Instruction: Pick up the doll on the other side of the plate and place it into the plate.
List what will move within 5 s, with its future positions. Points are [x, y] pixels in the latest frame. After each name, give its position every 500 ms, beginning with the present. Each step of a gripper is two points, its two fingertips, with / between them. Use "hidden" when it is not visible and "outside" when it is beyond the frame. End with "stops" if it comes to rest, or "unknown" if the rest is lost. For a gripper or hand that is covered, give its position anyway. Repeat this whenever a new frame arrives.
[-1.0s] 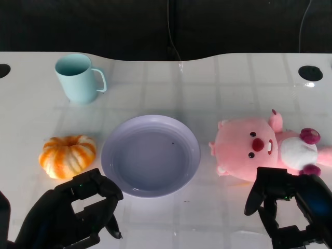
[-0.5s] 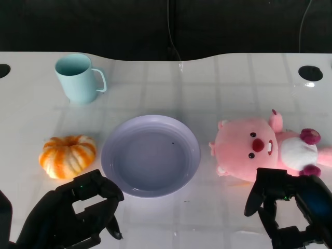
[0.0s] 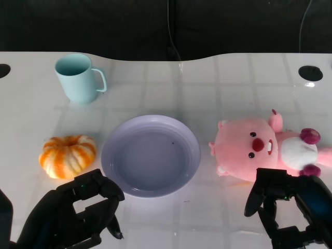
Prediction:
pink plush doll: [266, 149] [266, 149] [266, 149] [266, 149] [267, 145] [265, 142] [262, 141] [258, 139] [253, 139] [256, 121] [248, 110]
right gripper: [260, 209]/[248, 214] [269, 203]/[244, 187] [276, 187]/[264, 153] [284, 171]/[284, 119] [278, 163]/[280, 122] [276, 160]/[280, 124] [273, 157]/[274, 123] [271, 154]/[268, 122] [266, 149]/[261, 120] [271, 137]/[270, 103] [268, 127]/[262, 90]

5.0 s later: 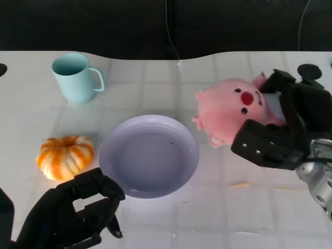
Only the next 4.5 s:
pink plush doll: [248, 110] [186, 124] [147, 131] [142, 137] stops
left gripper: [116, 199]/[123, 198] [121, 201]/[129, 199] [123, 202]/[131, 200] [124, 202]/[132, 200] [124, 202]/[132, 200] [125, 203]/[133, 201] [124, 203]/[131, 202] [123, 203]/[130, 202] [121, 200]/[129, 199] [121, 200]/[129, 199]
right gripper: [268, 127]/[262, 90] [214, 134]/[200, 100] [175, 135]/[161, 107] [163, 150]/[152, 105] [172, 151]/[160, 90] [193, 166]/[178, 105] [236, 185]/[219, 173] [256, 214]/[240, 226] [259, 215]/[246, 223] [259, 216]/[246, 223]

